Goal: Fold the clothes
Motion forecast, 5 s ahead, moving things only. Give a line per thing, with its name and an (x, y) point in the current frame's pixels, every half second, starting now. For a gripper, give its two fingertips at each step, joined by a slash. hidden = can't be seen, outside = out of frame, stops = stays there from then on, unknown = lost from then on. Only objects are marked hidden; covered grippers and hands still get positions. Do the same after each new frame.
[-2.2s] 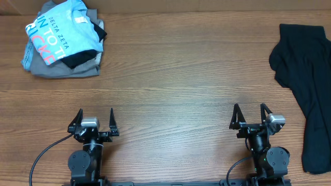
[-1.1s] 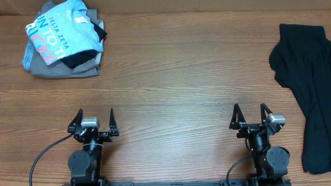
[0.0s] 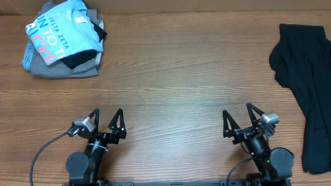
black t-shirt: (312, 87) (312, 87) (312, 87) (312, 87) (312, 87) (307, 89) (285, 93) (217, 100) (205, 103) stops
robot's left gripper: (97, 110)/(118, 108) (90, 109)/(115, 106) (91, 93)/(116, 83) (104, 90)/(126, 78) (105, 92)/(127, 80) (105, 92)/(127, 81) (104, 93)/(127, 82) (80, 69)/(107, 59) (96, 75)/(122, 71) (134, 84)/(155, 88) (142, 96)/(149, 97)
robot's right gripper: (224, 112)/(246, 105) (228, 101)/(252, 100) (230, 76)/(253, 83) (272, 45)/(291, 61) (272, 61)/(290, 75) (278, 77)/(278, 77) (225, 69)/(225, 69) (152, 125)/(158, 121) (175, 84)/(195, 81) (255, 68)/(276, 81) (263, 72)/(282, 87)

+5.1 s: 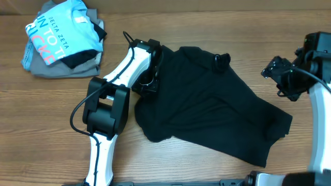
black t-shirt: (205, 103) (193, 104) (182, 104) (174, 103) (181, 101) (188, 98) (188, 98) (195, 99) (201, 100) stops
robot's left gripper: (145, 97)/(145, 97) (116, 100)/(116, 100) (107, 99)/(107, 99) (102, 88)/(106, 87) (105, 87)/(111, 86) (134, 74)/(151, 75) (139, 70)/(157, 72) (138, 70)/(157, 72) (150, 54)/(168, 59) (182, 56)/(195, 64) (182, 45)/(182, 45)
robot's right gripper: (261, 74)/(279, 89) (253, 87)/(269, 100) (244, 111)/(256, 120) (245, 113)/(246, 113) (274, 34)/(294, 47) (258, 77)/(278, 93) (245, 120)/(256, 130) (259, 132)/(259, 132) (278, 123)/(290, 141) (267, 116)/(277, 132) (266, 115)/(276, 131)

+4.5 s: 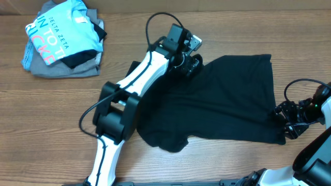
black t-shirt: (202, 101) (202, 100) (197, 97) (194, 95) (194, 95) (195, 95) (197, 96) (195, 98) (183, 100) stops
robot's left gripper: (182, 56)/(195, 64) (182, 45)/(182, 45) (126, 13)/(149, 12) (131, 47)/(149, 49) (106, 54)/(131, 57) (127, 100)/(146, 100) (129, 128)/(146, 127) (113, 129)/(113, 129) (94, 117)/(106, 114) (111, 112)/(122, 110) (115, 108)/(125, 106)
robot's right gripper: (267, 116)/(277, 132) (266, 115)/(276, 131) (265, 114)/(275, 130) (264, 112)/(273, 127) (270, 102)/(281, 118) (270, 102)/(281, 118) (271, 101)/(282, 118) (272, 102)/(284, 118) (263, 112)/(272, 126) (248, 111)/(256, 122) (258, 121)/(258, 121)

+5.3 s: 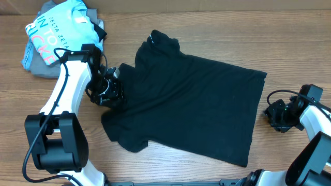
black t-shirt: (183, 100) (184, 101) (188, 101) (191, 102) (191, 101) (189, 98) (187, 96) (192, 97) (196, 98) stops
robot's left gripper: (115, 104)/(125, 101) (117, 102)/(127, 100) (117, 85)/(128, 82) (138, 62)/(155, 65) (144, 61)/(161, 63) (144, 42)/(147, 42) (125, 42)/(142, 36) (106, 53)/(129, 51) (96, 82)/(122, 79) (108, 90)/(130, 87) (120, 94)/(130, 93)
robot's right gripper: (262, 112)/(268, 121) (248, 110)/(254, 117) (269, 115)/(270, 116) (273, 108)/(282, 121) (259, 105)/(268, 117) (257, 107)/(266, 118) (262, 110)/(276, 124) (261, 126)/(261, 127) (276, 126)/(276, 127) (273, 118)/(279, 132) (272, 118)/(279, 132)

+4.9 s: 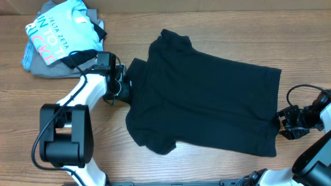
black t-shirt: (197, 98) (191, 98) (187, 98) (182, 99) stops
robot's left gripper: (119, 95)/(131, 93) (113, 100)/(113, 100) (97, 93)/(111, 89) (103, 99)/(117, 97) (99, 116)/(117, 113) (112, 139)/(125, 133) (127, 149)/(138, 145) (137, 150)/(137, 150) (137, 135)/(140, 134) (135, 134)/(139, 132) (134, 133)/(141, 131)
robot's right gripper: (272, 118)/(279, 132) (273, 119)/(278, 129) (268, 116)/(275, 128) (257, 116)/(266, 128) (253, 114)/(261, 128) (254, 111)/(263, 125) (254, 110)/(263, 125) (254, 110)/(264, 125) (252, 124)/(261, 137) (244, 141)/(248, 150) (245, 136)/(252, 150)

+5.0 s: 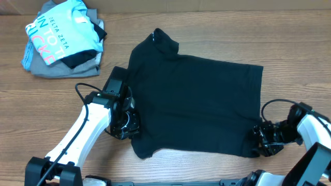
black t-shirt: (183, 100) (183, 100) (183, 100) (182, 98) (181, 97) (180, 96) (179, 96) (181, 94) (185, 88) (186, 86) (186, 86)
robot's left gripper: (134, 133)/(141, 131) (134, 131)/(142, 128) (134, 131)/(142, 128) (135, 134)/(139, 133) (139, 131)/(152, 130) (136, 158)/(153, 154) (142, 155)/(150, 152) (142, 154)/(142, 154) (133, 118)/(134, 118) (130, 113)/(132, 112) (128, 109)/(132, 109)
robot's right gripper: (245, 136)/(252, 150) (243, 143)/(249, 157) (244, 152)/(244, 152) (249, 140)/(249, 140) (249, 136)/(249, 136) (251, 128)/(251, 128) (249, 129)/(249, 129) (249, 134)/(249, 134) (251, 127)/(251, 127) (250, 117)/(250, 117) (260, 99)/(260, 99)

